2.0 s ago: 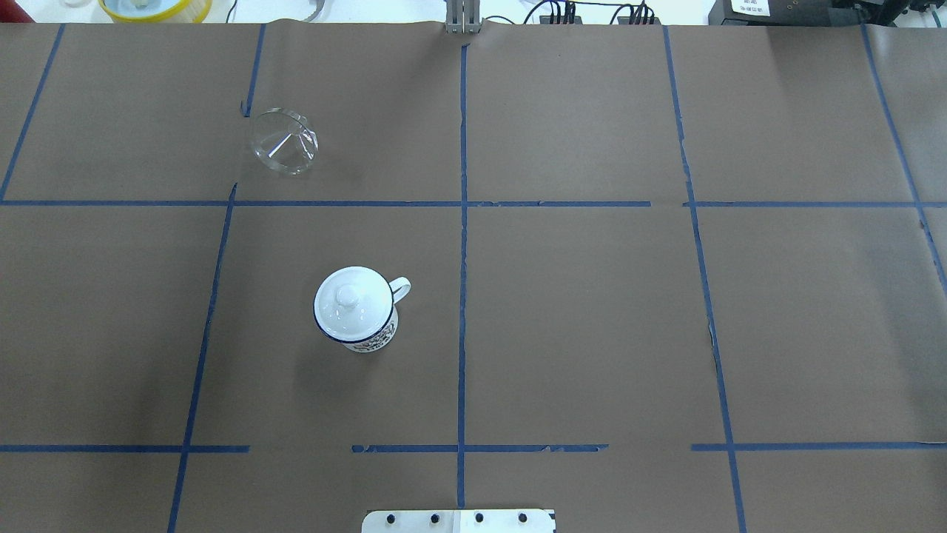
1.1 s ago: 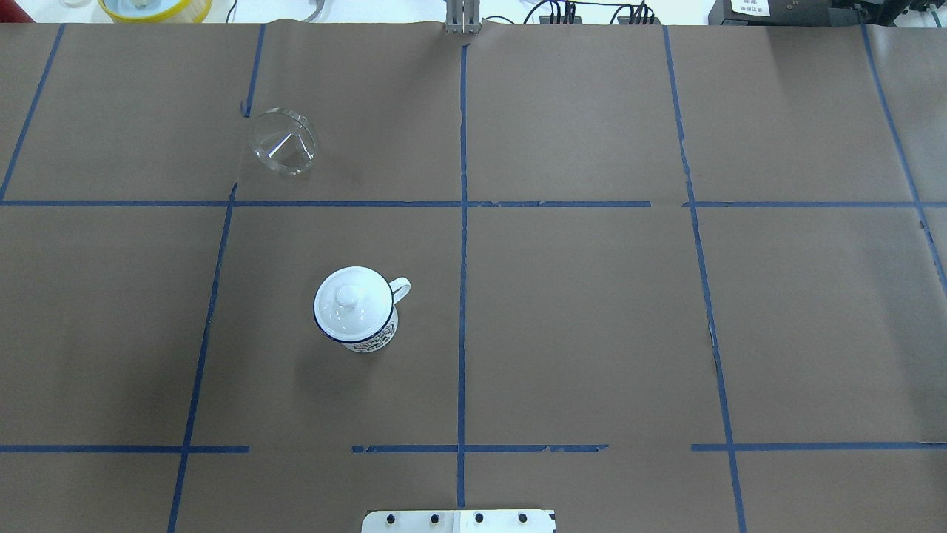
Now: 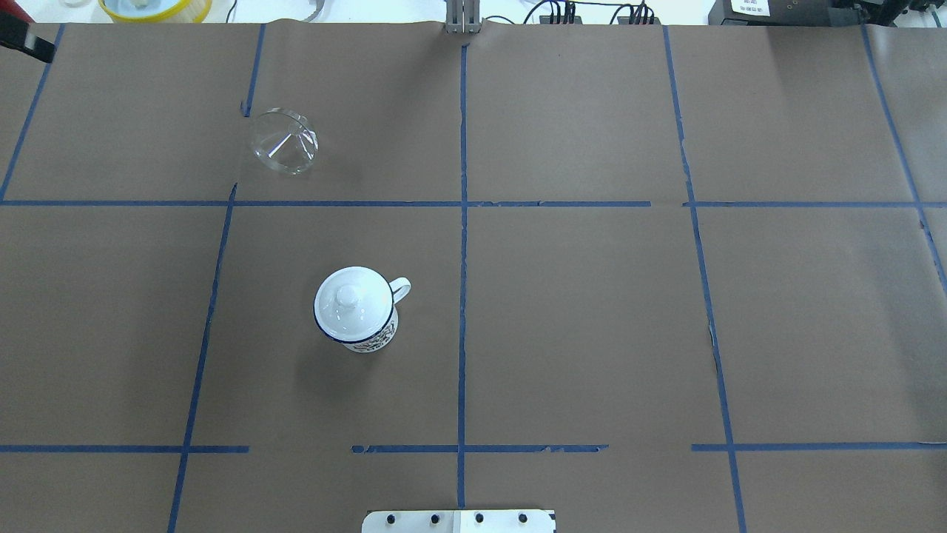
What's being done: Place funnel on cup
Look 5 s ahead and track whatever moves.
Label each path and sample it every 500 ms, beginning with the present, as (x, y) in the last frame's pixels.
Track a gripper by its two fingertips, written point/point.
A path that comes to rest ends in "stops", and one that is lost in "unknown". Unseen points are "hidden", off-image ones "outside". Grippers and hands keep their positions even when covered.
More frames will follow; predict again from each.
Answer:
white cup lid: (352, 303) (352, 303) (352, 303) (352, 303) (352, 303) (352, 303) (349, 302) (277, 269) (215, 268) (241, 289) (259, 304)
robot's left gripper: (0, 47)/(56, 58) (185, 154)/(243, 150) (296, 242)/(358, 231) (318, 288)/(380, 276) (318, 293)/(380, 281) (328, 297)/(369, 289) (334, 296)/(358, 292) (266, 248)/(294, 247) (183, 258)/(210, 261) (227, 277)/(249, 280) (248, 299)/(268, 302)

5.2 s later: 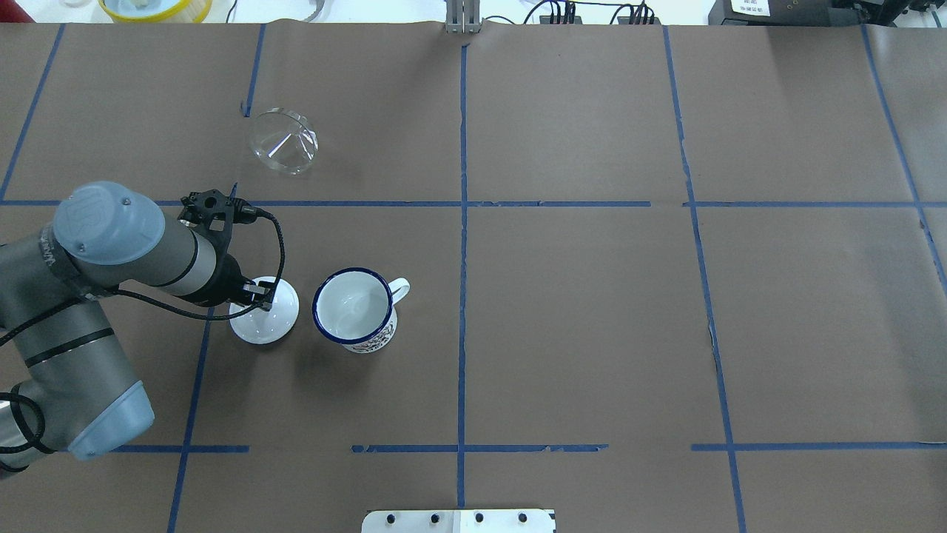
clear glass funnel: (284, 141) (284, 141) (284, 141) (284, 141) (284, 141) (284, 141) (284, 141) (286, 142) (282, 132) (274, 121) (266, 114)
robot's left gripper: (249, 301)/(269, 304) (244, 297)/(277, 301) (240, 244)/(296, 227) (280, 187)/(310, 135) (303, 154)/(313, 99) (285, 146)/(292, 97) (268, 123)/(272, 83) (283, 119)/(286, 81) (292, 96)/(293, 92) (292, 90)/(292, 90) (253, 115)/(260, 92)

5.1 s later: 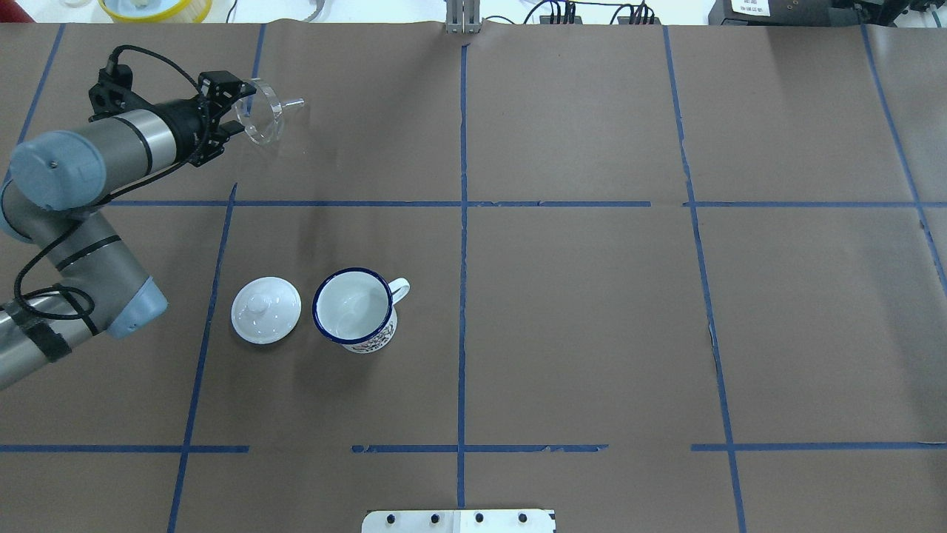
clear glass funnel: (265, 113) (265, 113) (265, 113) (265, 113) (263, 109) (278, 84) (298, 97) (324, 169) (348, 246) hidden hidden
robot's left gripper: (243, 120)/(252, 91) (228, 118)/(241, 84) (253, 107)/(267, 73) (264, 99)/(275, 73) (267, 81)/(268, 79) (284, 48)/(285, 46) (314, 54)/(316, 51) (355, 129)/(358, 127) (373, 220)/(375, 218) (380, 256)/(383, 255) (381, 275)/(383, 274)

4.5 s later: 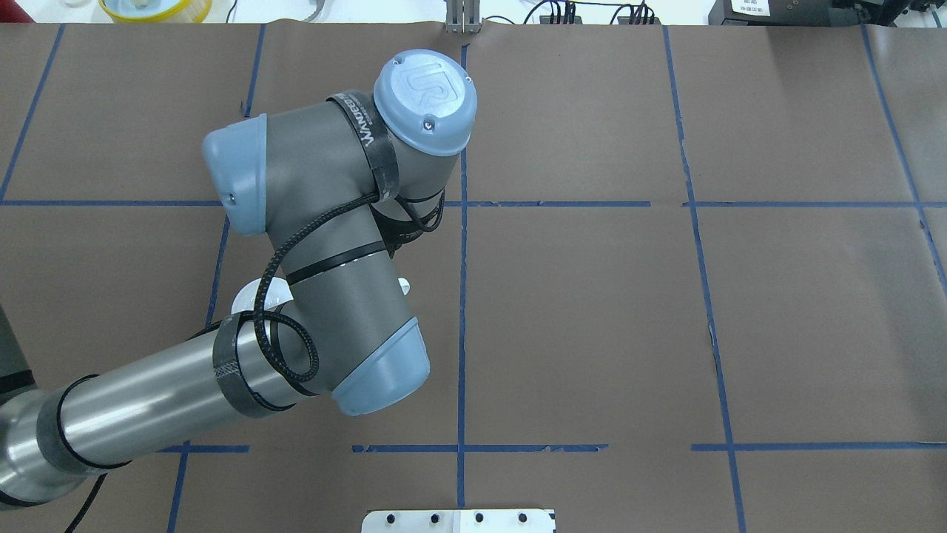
robot's left gripper: (380, 257)/(383, 255) (381, 276)/(383, 274) (377, 275)/(380, 273) (365, 273)/(382, 263) (338, 273)/(395, 246) (221, 199)/(295, 193) outside/(52, 129) outside outside outside outside

